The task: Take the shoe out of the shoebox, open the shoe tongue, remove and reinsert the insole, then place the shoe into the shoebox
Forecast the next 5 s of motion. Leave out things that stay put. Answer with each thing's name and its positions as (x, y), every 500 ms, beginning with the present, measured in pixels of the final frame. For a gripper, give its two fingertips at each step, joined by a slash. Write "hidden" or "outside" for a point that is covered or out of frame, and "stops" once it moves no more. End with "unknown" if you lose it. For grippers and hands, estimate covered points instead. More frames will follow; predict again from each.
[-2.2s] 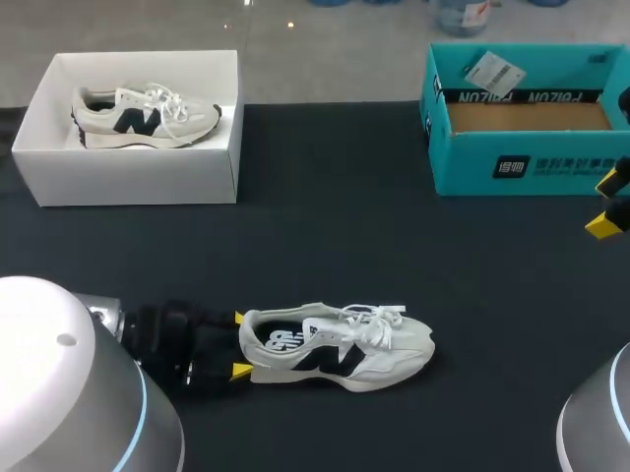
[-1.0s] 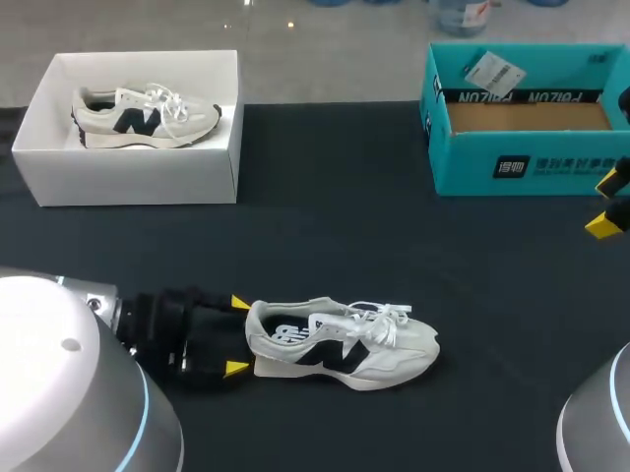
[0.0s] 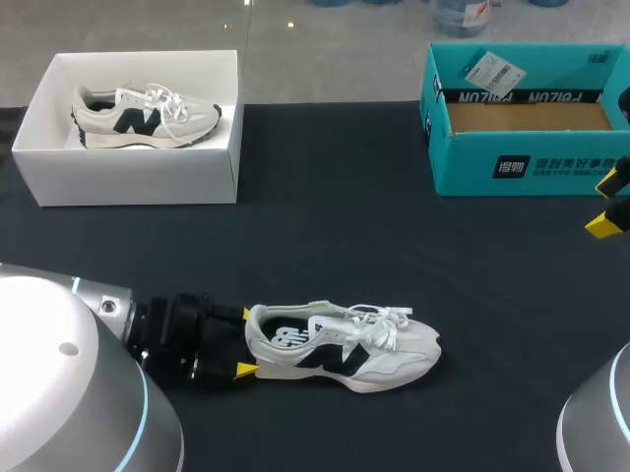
robot's right gripper: (593, 233)/(601, 196) (593, 233)/(601, 196) (592, 233)/(600, 196) (493, 252)/(520, 227) (414, 286)/(455, 270) (378, 276)/(418, 261) (356, 281)/(404, 271) (320, 297)/(375, 295) (312, 303)/(367, 298) (307, 307)/(363, 310) (297, 326)/(352, 326)

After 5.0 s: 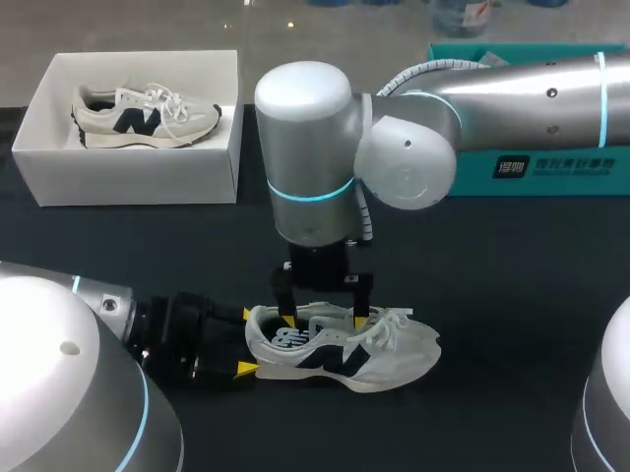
robot's right gripper: (297, 326)/(352, 326) (301, 331)/(356, 327) (312, 345)/(353, 339) (324, 343)/(355, 337) (301, 332)/(355, 320) (307, 339)/(350, 328) (339, 335)/(344, 333) (354, 322)/(359, 321) (331, 308)/(356, 303) (318, 303)/(350, 297) (306, 320)/(337, 314)

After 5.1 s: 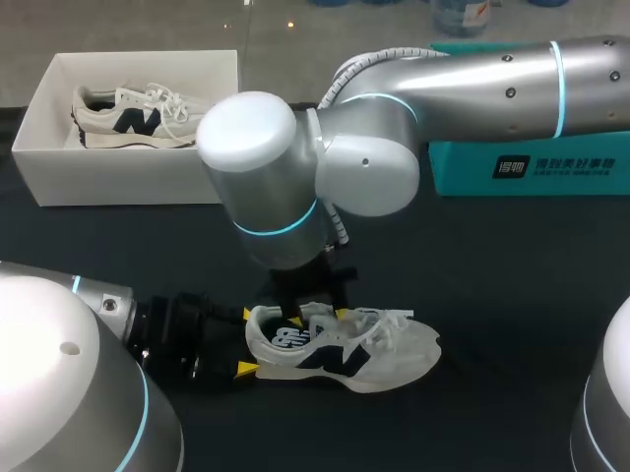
robot's right gripper: (304, 323)/(334, 316) (296, 327)/(333, 319) (296, 336)/(336, 324) (297, 343)/(335, 332) (299, 331)/(338, 321) (297, 332)/(335, 323) (298, 340)/(337, 330) (296, 342)/(338, 332) (304, 339)/(344, 329) (303, 343)/(340, 333) (327, 340)/(330, 339)

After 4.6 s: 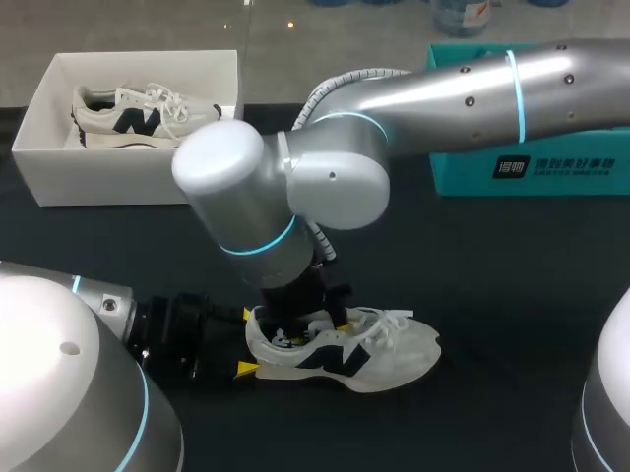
robot's right gripper: (305, 343)/(339, 334) (330, 337)/(332, 336) (348, 328)/(351, 328) (365, 322)/(367, 321) (376, 312)/(394, 309) (372, 310)/(391, 308) (370, 306)/(381, 305) (383, 311)/(385, 311) (404, 321)/(406, 321) (411, 322)/(423, 326) (412, 320)/(431, 326)

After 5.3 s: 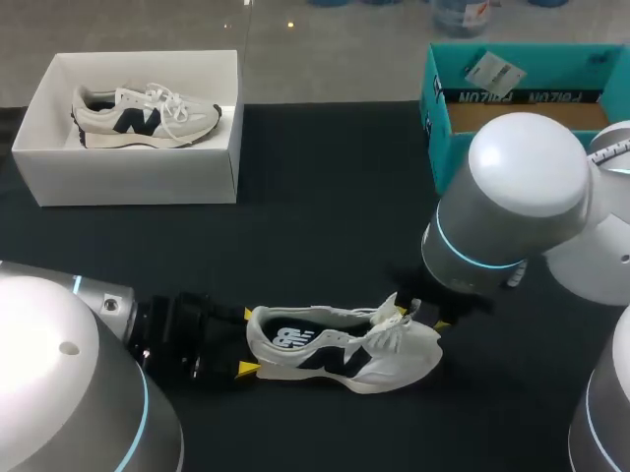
robot's right gripper: (407, 312)/(432, 321) (377, 290)/(436, 295) (368, 277)/(424, 274) (346, 260)/(391, 238) (350, 267)/(373, 233) (355, 275)/(355, 235) (352, 273)/(356, 237) (321, 267)/(324, 260) (306, 292)/(306, 292) (310, 294)/(310, 294) (307, 303)/(307, 303)

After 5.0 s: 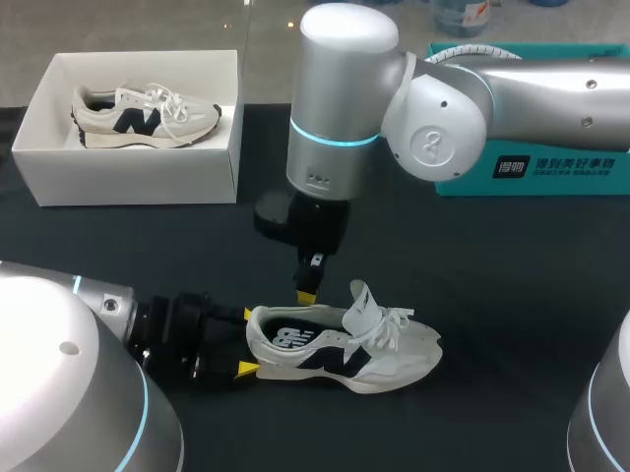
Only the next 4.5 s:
robot's right gripper: (307, 303)/(307, 303) (304, 324)/(304, 324) (310, 336)/(310, 336) (325, 322)/(325, 322) (324, 319)/(324, 319) (316, 331)/(316, 331) (316, 343)/(323, 320) (311, 344)/(317, 323) (309, 351)/(310, 345) (307, 339)/(308, 339)

